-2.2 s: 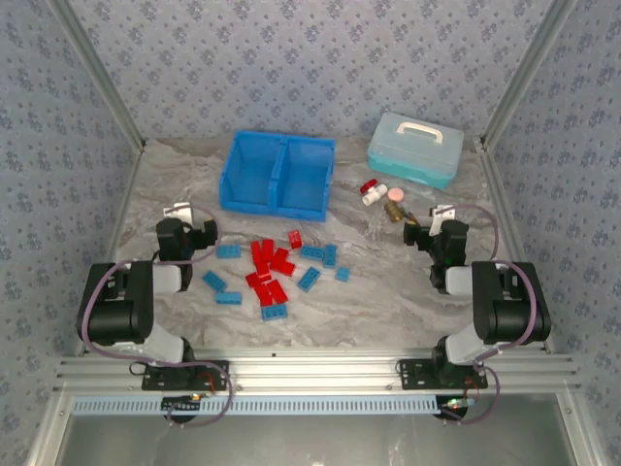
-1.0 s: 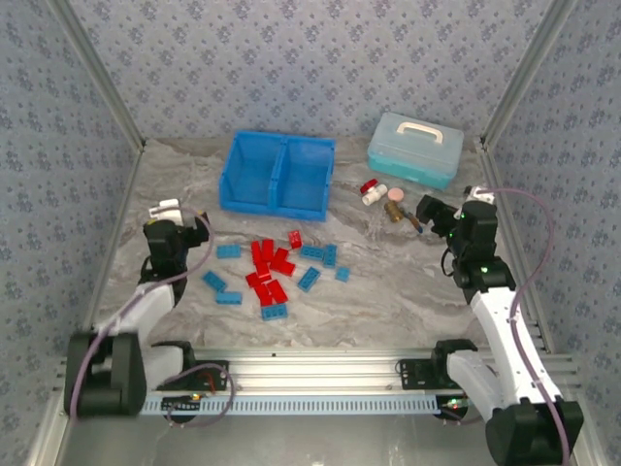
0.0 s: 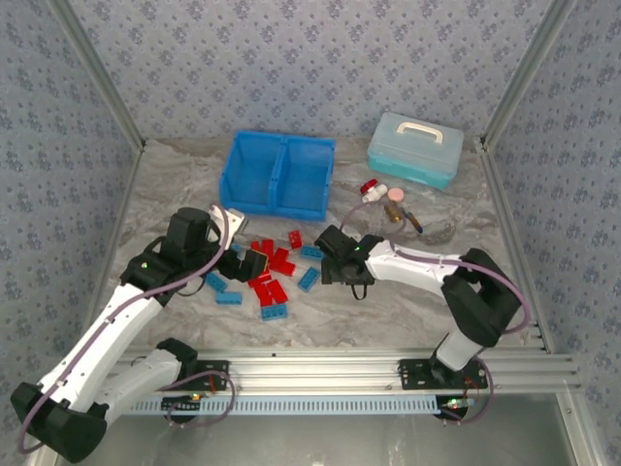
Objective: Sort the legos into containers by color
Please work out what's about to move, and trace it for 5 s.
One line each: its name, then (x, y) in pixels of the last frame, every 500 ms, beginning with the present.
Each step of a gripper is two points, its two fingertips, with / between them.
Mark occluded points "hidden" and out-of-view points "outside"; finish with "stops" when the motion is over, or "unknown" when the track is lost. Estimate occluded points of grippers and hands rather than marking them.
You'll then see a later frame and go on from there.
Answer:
robot's left gripper: (233, 242)/(263, 257) (229, 239)/(260, 256) (229, 240)/(259, 258) (215, 238)/(247, 258) stops
robot's right gripper: (332, 274)/(359, 274) (341, 274)/(350, 275) (336, 246)/(346, 246) (294, 169)/(303, 169) (292, 178)/(301, 179) (290, 181)/(304, 183) (300, 179)/(318, 178) (326, 248)/(352, 246) (320, 258)/(344, 257) (326, 262)/(339, 262) (336, 257)/(346, 257)

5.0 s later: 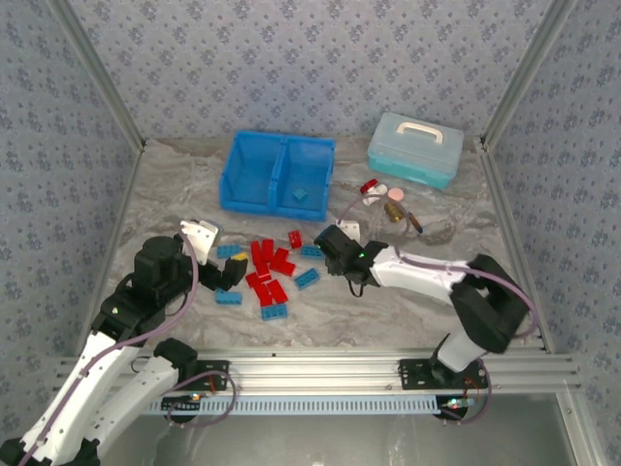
robot's right gripper: (336, 258)/(346, 258) (300, 191)/(311, 192) (292, 178)/(301, 179) (288, 180)/(302, 184) (289, 163)/(309, 165) (304, 264)/(333, 251) (297, 282)/(326, 264) (294, 284)/(317, 272) (299, 285)/(319, 276) (291, 210)/(314, 205) (290, 155)/(311, 154)

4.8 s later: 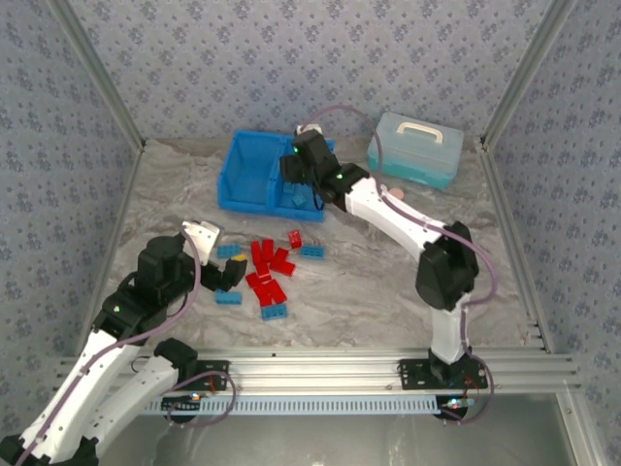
blue two-compartment bin: (276, 176) (276, 176) (276, 176) (280, 189) (282, 198) (283, 196) (289, 188) (293, 183) stops
small square blue brick: (299, 200) (299, 200) (308, 204) (322, 206) (332, 208) hidden hidden hidden hidden hidden hidden
long blue brick: (290, 183) (290, 183) (290, 183) (302, 192) (310, 198) hidden hidden hidden (306, 185) stops
robot's left gripper: (208, 238)/(243, 256) (208, 238)/(243, 256) (208, 238)/(243, 256) (208, 238)/(243, 256) (202, 240)/(239, 244) (190, 237)/(228, 231) (180, 235)/(221, 236) (182, 241)/(222, 243) (206, 244)/(241, 256) stops
robot's right gripper: (289, 162)/(311, 160) (288, 173)/(308, 171) (288, 176)/(313, 174) (293, 155)/(311, 153) (290, 185)/(315, 181) (279, 188)/(288, 186) (286, 175)/(294, 175) (284, 177)/(306, 174) (319, 255)/(324, 227) (320, 262)/(316, 238) (322, 263)/(320, 254)

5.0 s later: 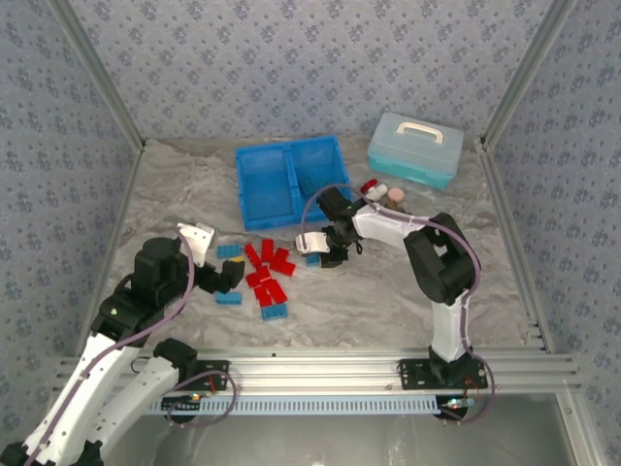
long blue brick: (317, 257) (316, 184) (313, 169) (311, 168) (311, 169) (311, 170) (311, 170) (311, 170) (311, 170) (311, 170) hidden
long blue brick: (229, 298) (229, 298) (229, 298) (229, 298) (229, 298) (229, 298) (229, 299) (227, 298) (228, 284) hidden hidden
robot's left gripper: (207, 244)/(241, 259) (206, 243)/(240, 258) (204, 243)/(239, 257) (204, 243)/(239, 257) (183, 248)/(222, 245) (196, 300)/(220, 273) (219, 307)/(231, 285) (225, 306)/(230, 298) (235, 262)/(240, 257) (297, 180)/(303, 178) (312, 173)/(318, 173)
robot's right gripper: (322, 263)/(320, 254) (314, 200)/(321, 192) (308, 151)/(317, 150) (312, 166)/(325, 167) (311, 143)/(328, 144) (309, 199)/(343, 191) (325, 217)/(361, 209) (329, 220)/(366, 212) (332, 224)/(370, 216) (352, 233)/(390, 230) (361, 237)/(400, 236)

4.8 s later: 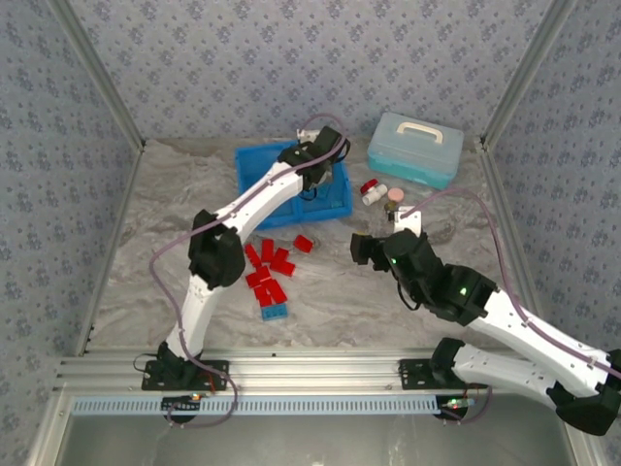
long blue brick: hidden hidden (213, 279) (213, 279) (213, 279) (213, 279) (210, 276) hidden hidden hidden (317, 192)
robot's left gripper: (307, 171)/(313, 170) (313, 177)/(328, 176) (278, 163)/(304, 158) (191, 262)/(213, 245) (203, 283)/(221, 265) (206, 284)/(219, 272) (207, 278)/(214, 272) (250, 199)/(260, 195) (309, 169)/(319, 168) (310, 183)/(324, 181) (305, 164)/(327, 160)
robot's right gripper: (360, 234)/(399, 233) (362, 240)/(402, 238) (363, 238)/(402, 238) (356, 239)/(395, 238) (353, 240)/(392, 239) stops

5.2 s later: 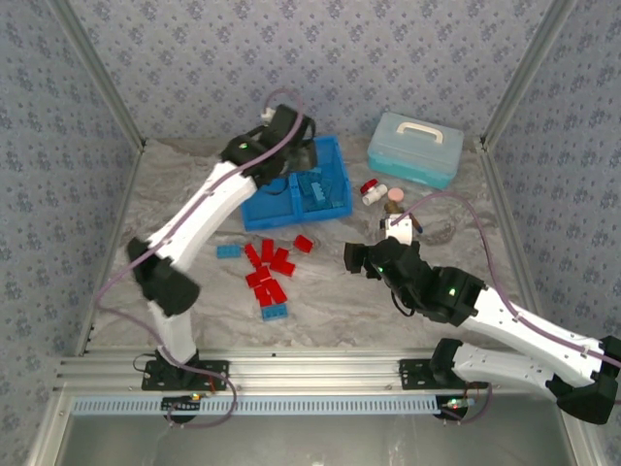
long blue brick: (228, 251) hidden hidden hidden hidden hidden hidden hidden (335, 190) stops
robot's left gripper: (280, 157)/(306, 153) (208, 222)/(242, 217) (199, 247)/(234, 241) (207, 258)/(240, 251) (215, 254)/(237, 250) (213, 238)/(232, 233) (281, 176)/(301, 177) (320, 169)/(337, 172) (315, 181)/(340, 188) (311, 164)/(342, 172) (264, 239)/(296, 248)
robot's right gripper: (353, 244)/(392, 243) (352, 245)/(391, 243) (349, 245)/(388, 244) (344, 244)/(384, 242) (344, 245)/(384, 243) (344, 243)/(384, 241) (338, 242)/(377, 239) (327, 260)/(360, 247) (327, 261)/(359, 247) (328, 260)/(361, 246) (331, 260)/(364, 245)

